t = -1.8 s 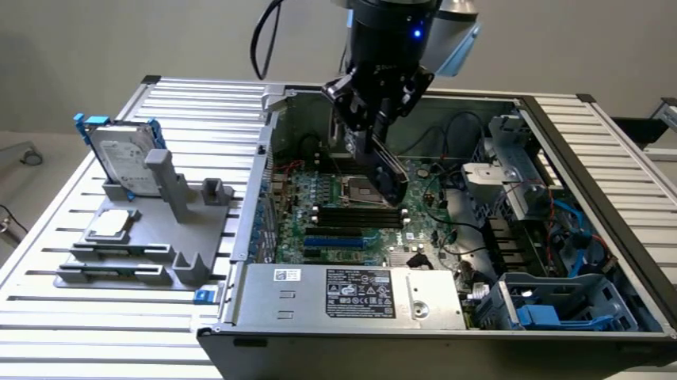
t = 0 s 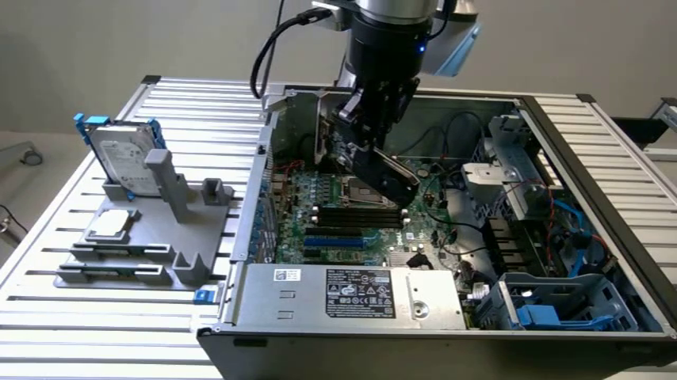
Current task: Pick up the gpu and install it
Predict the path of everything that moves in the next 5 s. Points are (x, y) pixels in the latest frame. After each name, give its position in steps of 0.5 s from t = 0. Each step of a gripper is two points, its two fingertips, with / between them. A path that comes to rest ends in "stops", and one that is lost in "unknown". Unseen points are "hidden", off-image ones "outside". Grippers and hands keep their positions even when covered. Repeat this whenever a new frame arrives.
black graphics card: (370, 165) (370, 167) (369, 169) (368, 171) (367, 172) (366, 174) (366, 176) (365, 182) (365, 187) (364, 194) (363, 200)
gripper: (371, 154)/(364, 160) (371, 156)/(364, 163) (370, 159)/(365, 165) (369, 161)/(365, 168) (368, 163)/(365, 170) (368, 165)/(366, 172) (367, 168)/(365, 176) (366, 173)/(365, 181) (365, 178)/(365, 187) (365, 184)/(365, 193) (365, 191)/(364, 200)

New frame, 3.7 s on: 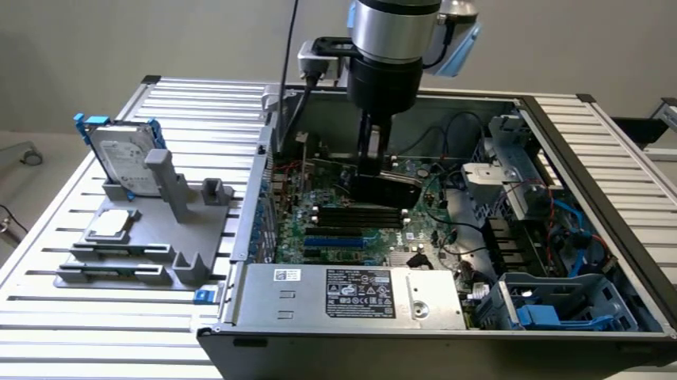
black graphics card: (365, 184) (364, 190) (364, 196) (363, 202) (362, 207) (353, 209) (347, 210) (345, 211) (343, 212) stops
gripper: (365, 175)/(365, 183) (365, 180)/(365, 189) (365, 187)/(364, 196) (364, 194)/(364, 203) (364, 198)/(364, 208) (352, 202)/(352, 211) (351, 204)/(352, 213) (347, 205)/(347, 214) (340, 206)/(341, 215) stops

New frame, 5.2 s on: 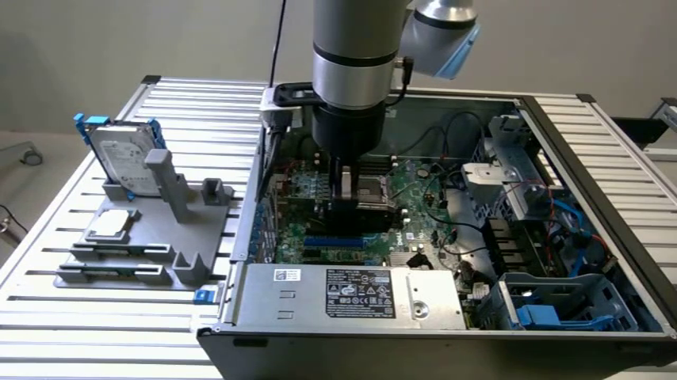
gripper: (339, 206)/(340, 215) (338, 206)/(338, 215) (336, 209)/(337, 218) (336, 210)/(337, 219) (336, 212)/(337, 221) (336, 214)/(337, 223) stops

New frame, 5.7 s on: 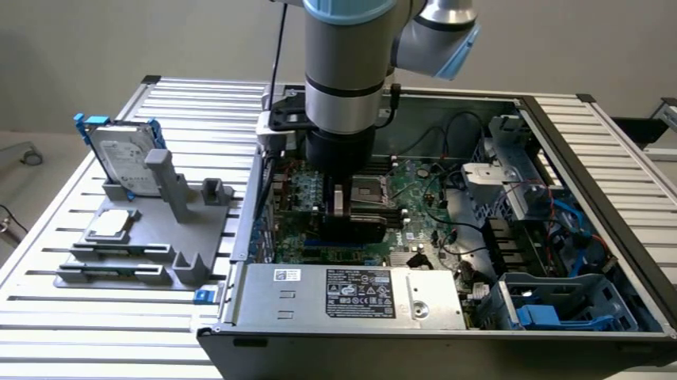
gripper: (333, 218)/(334, 227) (333, 218)/(334, 227) (333, 218)/(334, 227) (333, 218)/(334, 227) (333, 219)/(334, 228) (333, 219)/(334, 228) (333, 219)/(334, 228) (333, 217)/(334, 229) (333, 216)/(334, 229) (333, 209)/(335, 222) (334, 202)/(335, 216)

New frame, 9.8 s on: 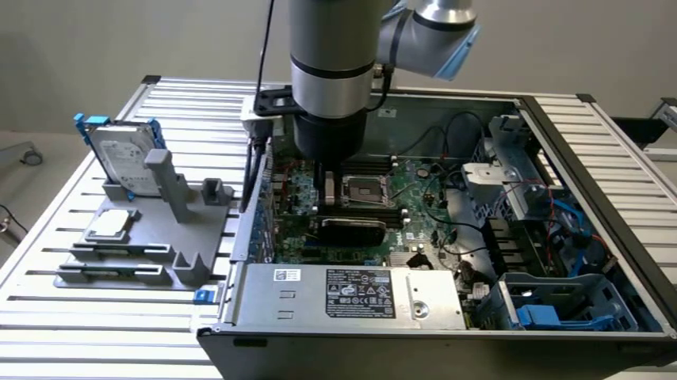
gripper: (326, 209)/(326, 210) (318, 208)/(318, 209) (312, 207)/(312, 207) (308, 206)/(308, 207) (303, 207)/(303, 207) (295, 207)/(295, 207) (289, 205)/(289, 206) (287, 204)/(287, 204) stops

